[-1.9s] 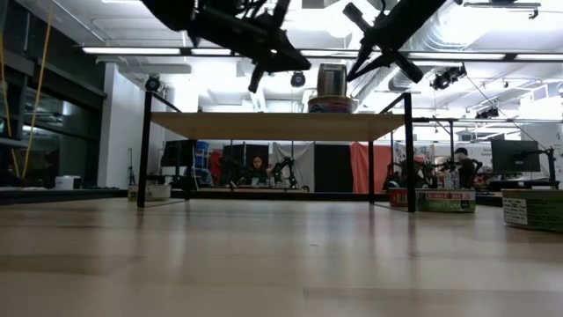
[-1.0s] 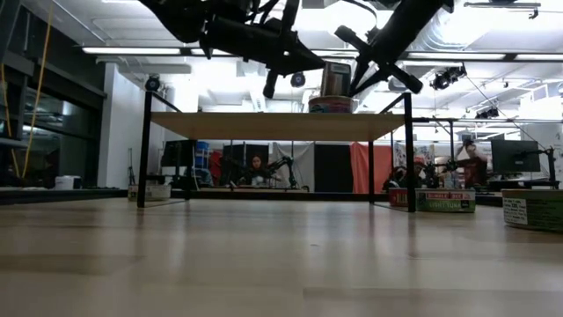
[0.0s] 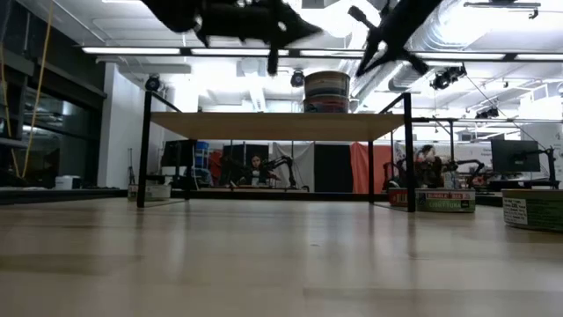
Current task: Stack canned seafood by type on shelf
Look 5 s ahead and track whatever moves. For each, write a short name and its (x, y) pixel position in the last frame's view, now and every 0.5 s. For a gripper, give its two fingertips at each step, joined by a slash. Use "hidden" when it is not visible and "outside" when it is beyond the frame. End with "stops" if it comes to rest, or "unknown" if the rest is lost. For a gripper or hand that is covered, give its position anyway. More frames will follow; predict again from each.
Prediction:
blue and pink seafood can: (327, 85) (327, 85) (329, 86) (342, 87) (353, 89) stops
red and pink seafood can: (325, 107) (325, 107) (327, 108) (342, 108) (352, 109) stops
green solid white tuna can: (545, 210) (545, 210) (545, 210) (545, 210) (545, 210) (545, 210) (545, 210) (543, 210) (388, 209) (331, 208) (331, 208)
robot's left gripper: (318, 26)/(318, 26) (266, 88)/(266, 88) (298, 107)/(298, 107) (320, 107)/(320, 107) (315, 94)/(315, 94) (245, 4)/(245, 4) outside (252, 21)/(252, 21) (276, 66)/(276, 66) (266, 125)/(266, 125) (308, 167)/(308, 167)
robot's right gripper: (355, 77)/(355, 77) (344, 18)/(344, 18) (343, 14)/(343, 14) (341, 10)/(341, 10) (346, 9)/(346, 9) (393, 20)/(393, 20) outside outside (389, 194)/(389, 194) (368, 99)/(368, 99) (396, 156)/(396, 156)

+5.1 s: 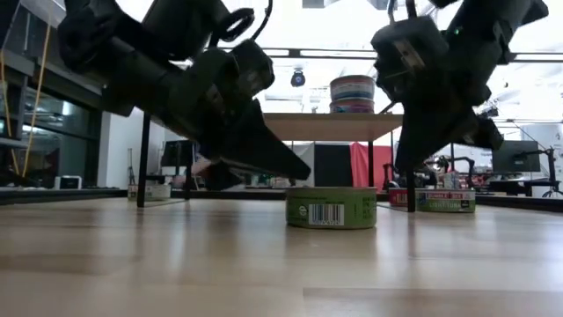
green solid white tuna can: (331, 208) (331, 208) (322, 198) (314, 198) (307, 205) (302, 210) (301, 210) (287, 187) (264, 177) (271, 179) (275, 179)
robot's left gripper: (307, 175)/(307, 175) (306, 177)/(306, 177) (293, 197)/(293, 197) (289, 184)/(289, 184) (277, 165)/(277, 165) (267, 180)/(267, 180) (273, 182)/(273, 182) (268, 199)/(268, 199) (248, 215)/(248, 215) (186, 171)/(186, 171) (155, 82)/(155, 82)
robot's right gripper: (400, 169)/(400, 169) (381, 190)/(381, 190) (360, 193)/(360, 193) (337, 127)/(337, 127) (371, 130)/(371, 130) (368, 180)/(368, 180) (358, 213)/(358, 213) (327, 177)/(327, 177) (306, 112)/(306, 112) (273, 41)/(273, 42) (308, 126)/(285, 127)

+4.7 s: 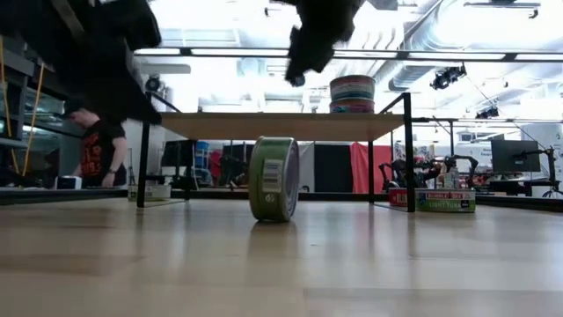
green solid white tuna can: (274, 179) (276, 179) (272, 162) (257, 86) (292, 75) (300, 89) (307, 98) (307, 101) (307, 108) stops
robot's left gripper: (162, 123)/(162, 123) (149, 86)/(149, 86) (150, 88)/(150, 88) (168, 19)/(168, 19) outside (209, 11)/(209, 11) (213, 21)/(213, 21) (213, 23)/(213, 23) (213, 23)/(213, 23) (213, 23)/(213, 23) (204, 8)/(204, 8)
robot's right gripper: (290, 74)/(288, 80) (308, 128)/(272, 125) (303, 175)/(269, 167) (251, 31)/(248, 32) (293, 78)/(293, 71) (304, 96)/(305, 88) (308, 98)/(309, 89) (308, 102)/(309, 94) (308, 106)/(308, 99) (306, 88)/(310, 82) (360, 63)/(361, 67)

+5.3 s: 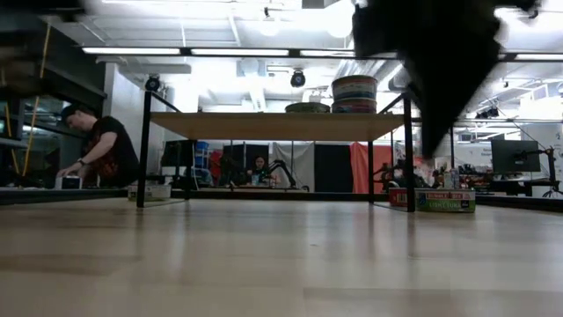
green albacore can with fish logo: hidden hidden hidden (147, 202) (227, 208) (227, 208) (221, 201) (190, 174) (179, 175) (193, 175) (193, 176)
robot's left gripper: outside outside outside (226, 191)/(226, 191) (241, 107)/(241, 107) (201, 173)/(201, 173) (201, 188)/(201, 188) (198, 188)/(198, 188) (152, 156)/(152, 156) (106, 146)/(106, 146) (154, 43)/(154, 43)
robot's right gripper: (425, 159)/(424, 159) (493, 243)/(493, 243) (448, 163)/(448, 163) (432, 95)/(432, 95) (422, 109)/(422, 109) (316, 219)/(316, 219) (285, 200)/(285, 200) (221, 118)/(221, 118) (219, 80)/(219, 80) (177, 70)/(171, 85) (210, 161)/(198, 159)

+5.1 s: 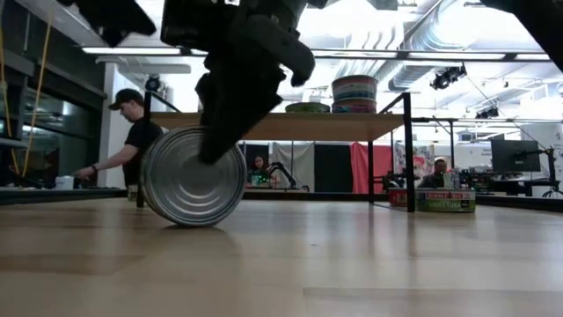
green albacore can with fish logo: (193, 176) (262, 70) (301, 74) (307, 87) (306, 93) stops
Bumble Bee light tuna can: (446, 201) (446, 201) (446, 201) (446, 201) (446, 201) (446, 201) (446, 201) (446, 201) (460, 202) (483, 193) (288, 179)
robot's left gripper: (156, 32)/(156, 32) outside outside (168, 0)/(168, 0) (168, 1)/(168, 1) (168, 1)/(168, 1) (181, 14)/(181, 14) outside outside (261, 22)/(261, 22) (256, 87)/(256, 87)
robot's right gripper: (209, 162)/(201, 161) (264, 33)/(264, 32) (307, 73)/(308, 66) (312, 91)/(311, 81) (306, 90)/(307, 77) (302, 68)/(307, 61) (454, 83)/(451, 85) (470, 157)/(471, 157) (458, 190)/(458, 190) (486, 189)/(486, 189) (335, 170)/(335, 170)

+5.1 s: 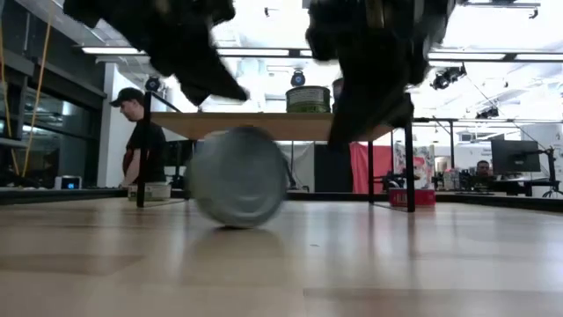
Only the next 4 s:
Bumble Bee light tuna can: (238, 177) (158, 172) (79, 168) (0, 163) (32, 125) (192, 69) (241, 85) (245, 95) (244, 104)
robot's left gripper: (247, 97)/(247, 97) (105, 40)/(105, 40) (23, 66)/outside outside outside (227, 27)/(230, 18) (237, 92)/(242, 83) (238, 94)/(247, 81) (231, 89)/(239, 77)
robot's right gripper: (332, 151)/(332, 151) (354, 155)/(354, 155) (346, 159)/(346, 159) (345, 159)/(345, 159) (344, 122)/(344, 122) (331, 40)/(331, 40) (258, 64)/(258, 64) (255, 86)/(255, 86) (258, 88)/(258, 88)

